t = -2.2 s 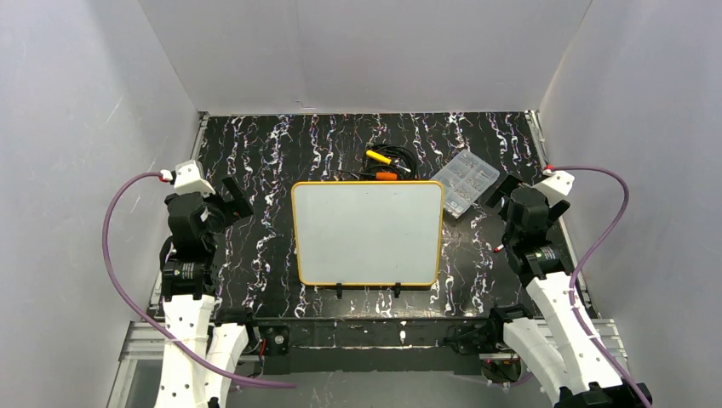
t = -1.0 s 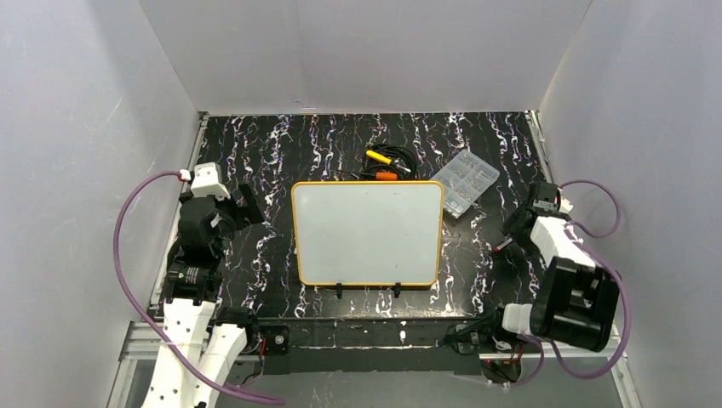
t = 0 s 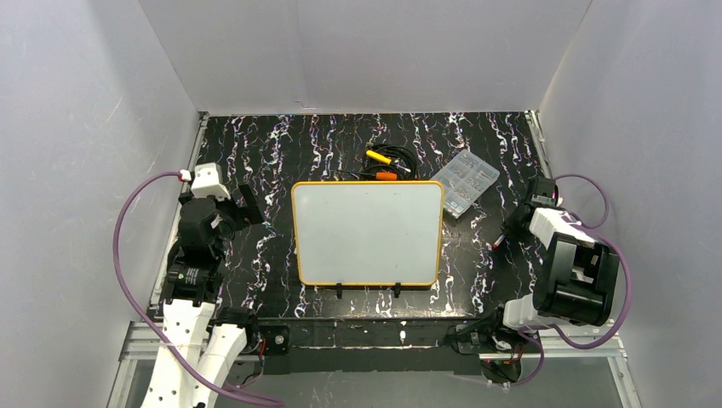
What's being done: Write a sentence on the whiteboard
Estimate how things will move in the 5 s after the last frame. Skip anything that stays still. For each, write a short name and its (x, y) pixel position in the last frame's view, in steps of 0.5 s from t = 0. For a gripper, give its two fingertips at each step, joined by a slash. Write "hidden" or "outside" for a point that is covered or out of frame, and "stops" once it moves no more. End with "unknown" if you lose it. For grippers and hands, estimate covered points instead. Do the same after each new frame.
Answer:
white marker pen: (503, 238) (449, 198) (395, 184) (367, 260) (368, 293) (370, 292) (371, 287) (367, 267) stops
red marker cap: (495, 247) (441, 189) (384, 161) (345, 246) (342, 282) hidden hidden (341, 274) stops
robot's left gripper: (218, 202)/(256, 195) (243, 192)/(279, 197) (297, 188)/(323, 220) (319, 220)/(332, 260) (340, 261)/(341, 291) (345, 286)/(344, 295) (342, 292)/(342, 296) (345, 272)/(346, 276) (349, 280)/(350, 284) stops
robot's right gripper: (506, 234)/(506, 234) (495, 173)/(495, 173) (387, 188)/(387, 188) (366, 263)/(366, 263) (367, 293)/(367, 293) (367, 297)/(367, 297) (372, 279)/(377, 268) (373, 262)/(382, 254) (368, 267)/(372, 263) (367, 271)/(370, 268) (367, 271)/(368, 270)

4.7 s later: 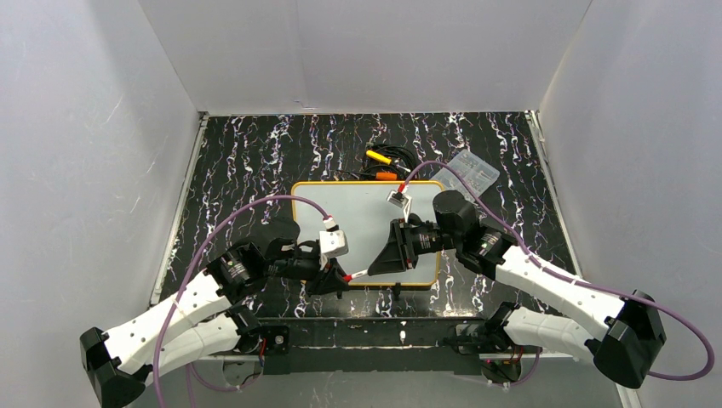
white marker pen: (364, 272) (368, 268) (381, 248) (389, 211) (396, 191) (398, 192) (396, 197) (388, 205) (349, 226) (327, 218) (317, 212)
red marker cap: (343, 280) (345, 275) (330, 257) (287, 208) hidden hidden (287, 241) hidden hidden hidden hidden
robot's left gripper: (350, 282)/(351, 285) (350, 282)/(351, 286) (341, 266)/(343, 270) (299, 211)/(302, 213) (255, 199)/(258, 198) (266, 239)/(270, 237) (253, 248)/(280, 230) (239, 194)/(269, 181) (277, 185)/(292, 185) (290, 194)/(297, 194) (294, 195)/(297, 195)
robot's right gripper: (367, 271)/(369, 269) (368, 270)/(368, 270) (393, 240)/(393, 239) (398, 214)/(399, 213) (402, 190)/(403, 189) (404, 192)/(405, 191) (403, 197)/(404, 196) (397, 203)/(398, 202) (352, 229)/(353, 228) (327, 220)/(328, 219) (320, 216)/(321, 215)

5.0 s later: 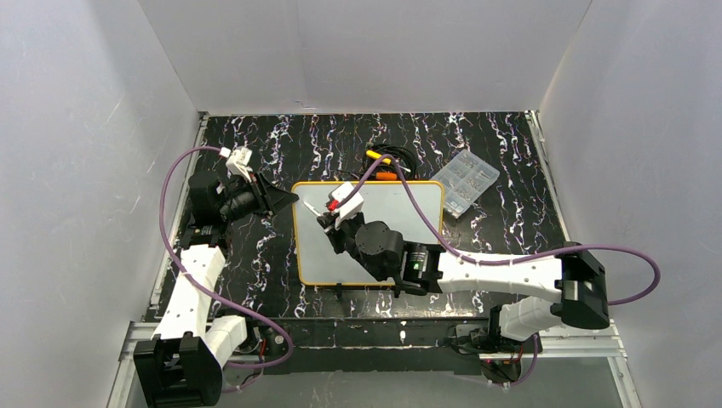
white marker pen: (317, 212) (317, 209) (318, 211) (319, 220) (325, 214) (323, 214) (322, 215) (324, 217) (331, 218) stops
robot's right gripper: (320, 216)/(321, 215) (319, 211)/(321, 210) (321, 211)/(322, 210) (323, 222)/(324, 221) (327, 218)/(329, 217) (327, 216)/(329, 215) (323, 218)/(325, 217) (328, 220)/(329, 219) (334, 222)/(335, 221) (336, 220)/(338, 219) (340, 218)/(342, 218)

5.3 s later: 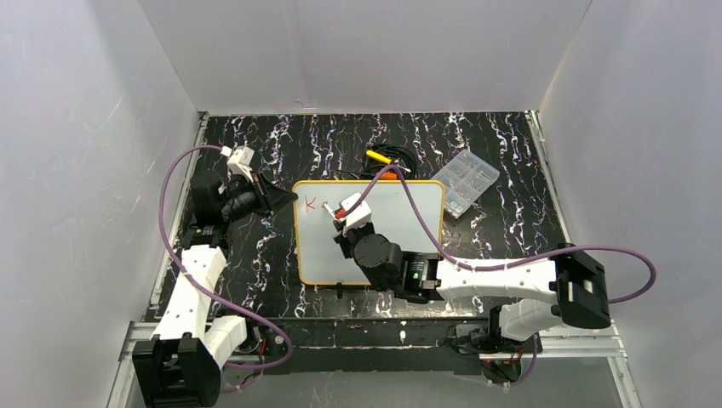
white marker pen: (334, 215) (335, 218) (339, 218) (343, 217) (346, 216) (344, 214) (343, 218) (346, 220) (349, 219) (350, 234) (353, 226)
robot's right gripper: (337, 219)/(339, 218) (336, 225)/(337, 224) (343, 222)/(345, 221) (346, 221)/(347, 220) (350, 219)/(352, 219) (347, 219)/(348, 218) (345, 225)/(347, 224) (352, 220)/(353, 220) (354, 220)/(355, 219) (353, 239)/(355, 238) (354, 227)/(356, 226)

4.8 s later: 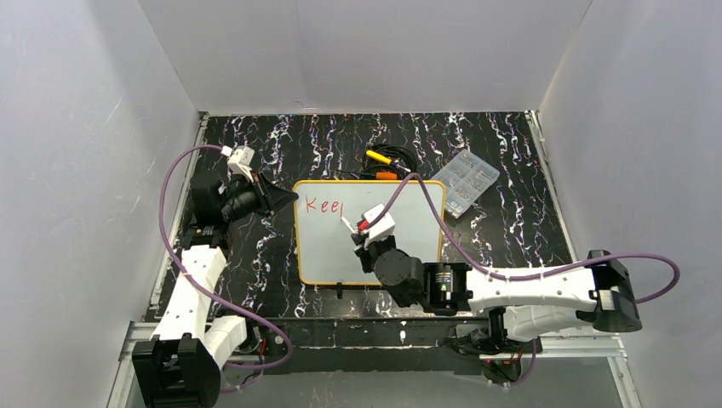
white marker pen: (353, 230) (351, 218) (353, 216) (357, 218) (355, 222) (354, 224) (361, 221) (374, 216) (375, 216) (375, 227) (375, 231)
robot's right gripper: (355, 233)/(356, 232) (353, 220)/(355, 220) (354, 219)/(355, 219) (360, 221)/(361, 221) (354, 227)/(355, 226) (351, 228)/(352, 227) (367, 226)/(369, 225) (377, 218)/(378, 217) (377, 215)/(379, 214) (377, 233)/(378, 232) (377, 230)/(379, 229)

